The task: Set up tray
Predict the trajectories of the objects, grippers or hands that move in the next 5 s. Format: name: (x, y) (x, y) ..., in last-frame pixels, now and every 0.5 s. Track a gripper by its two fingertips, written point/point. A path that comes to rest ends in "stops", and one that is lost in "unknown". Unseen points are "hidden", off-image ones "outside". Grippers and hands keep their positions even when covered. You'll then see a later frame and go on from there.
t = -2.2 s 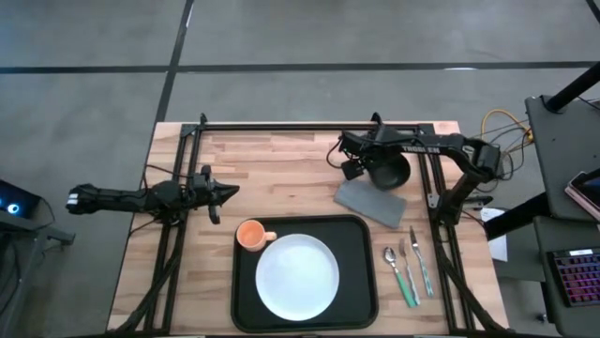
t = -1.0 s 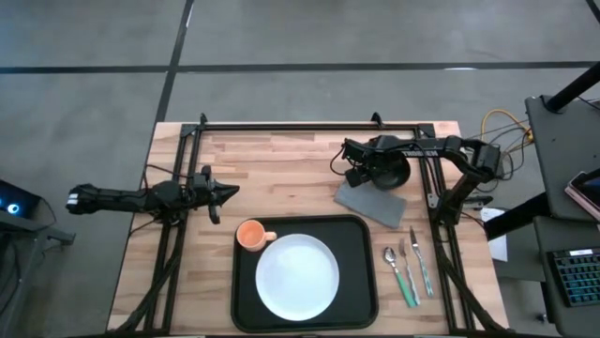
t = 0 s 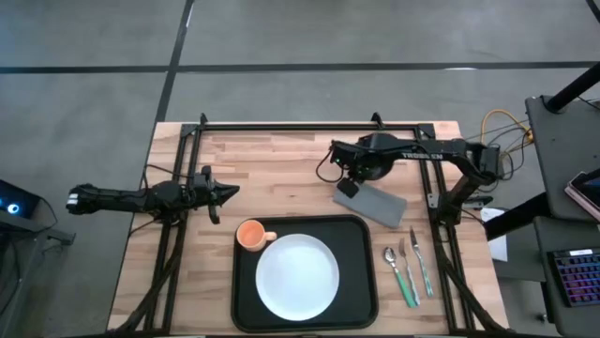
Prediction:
black bowl: (371, 158) (350, 175) (328, 201) (304, 240) (293, 256) (294, 262) (295, 268) (297, 272) stops
robot's right gripper: (356, 177)/(356, 177) (337, 196)/(337, 196) (331, 233)/(331, 233) (309, 266)/(309, 266) (303, 279)/(303, 279) (307, 291)/(307, 291) (307, 292)/(307, 292) (310, 293)/(310, 293) (309, 293)/(308, 293) (307, 300)/(302, 291) (293, 279)/(290, 263)

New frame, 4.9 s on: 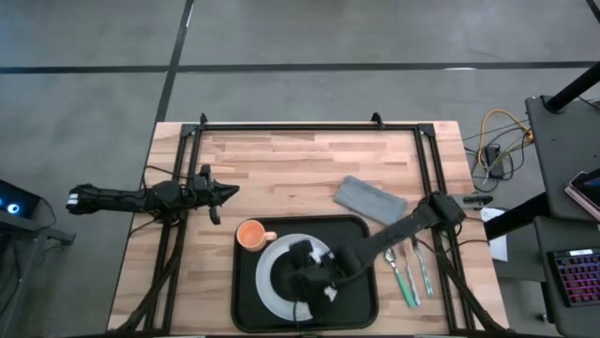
gray folded napkin: (370, 201) (370, 201) (370, 201) (370, 201) (370, 201) (370, 201) (370, 201) (371, 201) (368, 206) (362, 212) (357, 221)
robot's right gripper: (297, 288)/(292, 272) (308, 230)/(310, 215) (356, 208)/(360, 194) (378, 218)/(380, 205) (380, 224)/(382, 212) (378, 227)/(379, 215) (378, 226)/(379, 216) (379, 221)/(379, 220) (374, 224)/(374, 224) (364, 221)/(364, 221) (365, 236)/(365, 236)

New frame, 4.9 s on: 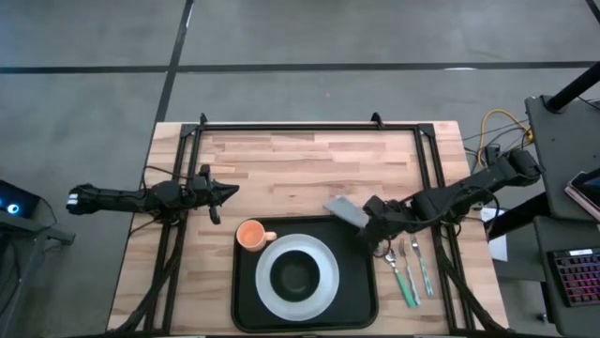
black bowl: (294, 275) (294, 275) (294, 275) (294, 275) (294, 275) (294, 275) (293, 275) (293, 275) (293, 275) (287, 281) (282, 291)
gray folded napkin: (357, 218) (357, 236) (356, 253) (355, 271) stops
white plate: (297, 277) (297, 277) (297, 277) (297, 277) (297, 277) (296, 277) (296, 277) (296, 277) (296, 277) (290, 282) (288, 285)
robot's right gripper: (364, 231)/(364, 231) (363, 258)/(363, 258) (350, 282)/(350, 282) (344, 291)/(344, 291) (340, 288)/(340, 288) (334, 287)/(344, 281) (335, 279)/(346, 274) (334, 278)/(342, 275) (332, 279)/(338, 277) (331, 280)/(331, 280) (328, 277)/(328, 277)

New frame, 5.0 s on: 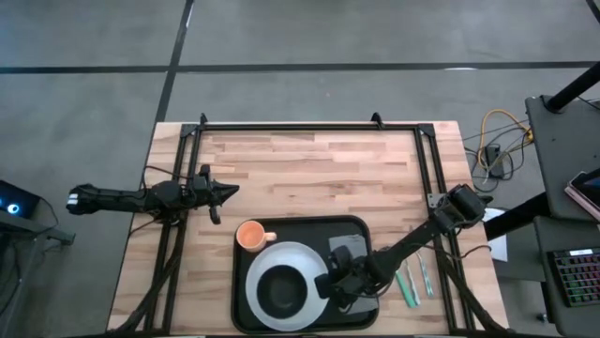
robot's right gripper: (328, 277)/(328, 277) (332, 272)/(340, 269) (363, 263)/(374, 258) (367, 284)/(375, 277) (355, 315)/(355, 304) (357, 314)/(356, 301) (353, 312)/(353, 309) (350, 309)/(350, 306) (344, 317)/(344, 302) (353, 271)/(356, 259) (379, 268)/(385, 262)

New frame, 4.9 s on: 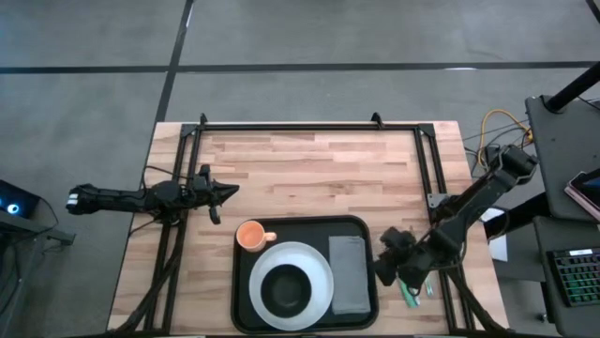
green-handled spoon: (399, 276) (399, 276) (399, 276) (399, 276) (399, 276) (394, 277) (386, 272) (374, 271) (356, 274) (338, 278) (338, 273)
robot's right gripper: (372, 264)/(377, 258) (389, 268)/(401, 261) (387, 279)/(398, 272) (393, 288)/(404, 280) (397, 285)/(401, 283) (397, 285)/(399, 283) (387, 281)/(389, 281) (369, 274)/(371, 274) (345, 273)/(347, 273) (337, 284)/(340, 283) (337, 278)/(339, 278)

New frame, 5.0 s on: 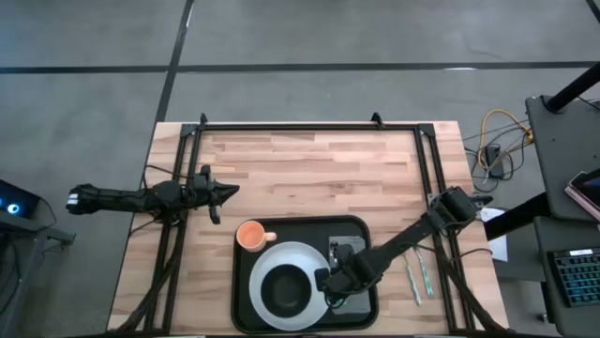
robot's right gripper: (337, 278)/(339, 278) (337, 279)/(341, 279) (339, 273)/(348, 272) (373, 258)/(382, 255) (405, 270)/(413, 268) (409, 283)/(417, 280) (419, 276)/(427, 274) (419, 275)/(425, 273) (416, 277)/(423, 274) (405, 280)/(412, 278) (394, 280)/(400, 278)

